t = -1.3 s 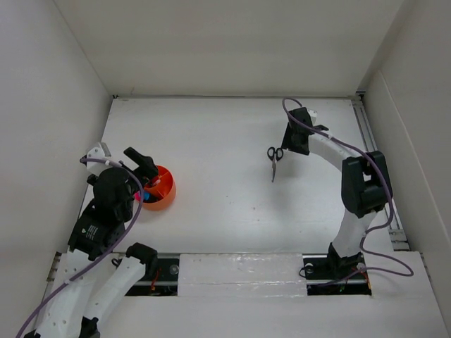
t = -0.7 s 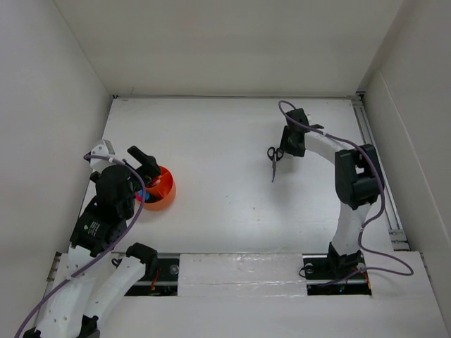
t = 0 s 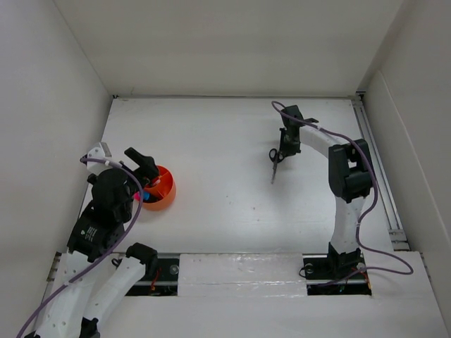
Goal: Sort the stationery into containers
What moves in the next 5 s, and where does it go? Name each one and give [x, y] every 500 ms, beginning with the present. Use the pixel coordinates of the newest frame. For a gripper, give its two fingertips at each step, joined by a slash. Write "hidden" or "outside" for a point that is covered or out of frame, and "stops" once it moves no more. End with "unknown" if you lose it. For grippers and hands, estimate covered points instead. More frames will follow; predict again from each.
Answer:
black-handled scissors: [275, 163] [259, 173] [237, 178] [214, 182] [201, 184] [186, 175] [174, 170] [162, 168] [164, 170] [166, 176] [166, 175]
robot's left gripper: [127, 173]/[152, 157] [141, 169]/[167, 159] [186, 168]/[205, 168] [200, 171]/[212, 173] [205, 173]/[206, 173] [188, 164]/[189, 164] [165, 148]/[166, 148] [155, 145]/[157, 144] [162, 153]/[164, 153] [162, 156]/[164, 156] [161, 160]/[163, 159]
robot's right gripper: [285, 156]/[286, 156] [276, 165]/[276, 165] [230, 160]/[230, 160] [219, 165]/[219, 165] [208, 169]/[208, 169] [208, 171]/[228, 162] [232, 173]/[252, 165] [232, 179]/[252, 169] [234, 180]/[253, 170] stops

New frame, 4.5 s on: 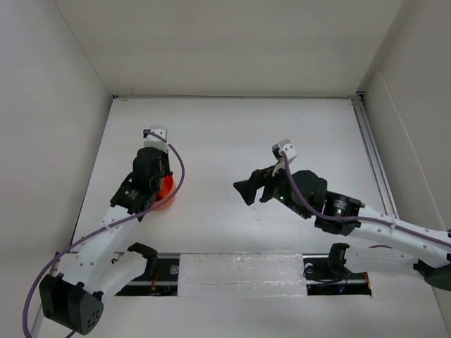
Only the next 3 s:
robot's left gripper: [162, 156]/[164, 156] [161, 160]/[163, 159] [160, 160]/[164, 159] [148, 155]/[172, 153] [121, 158]/[149, 149] [91, 184]/[113, 172] [91, 186]/[114, 172]
robot's right gripper: [234, 182]/[254, 172] [236, 182]/[255, 171] [236, 182]/[255, 170] [236, 182]/[255, 170] [261, 166]/[287, 159] [324, 168]/[348, 166] [324, 171]/[348, 169]

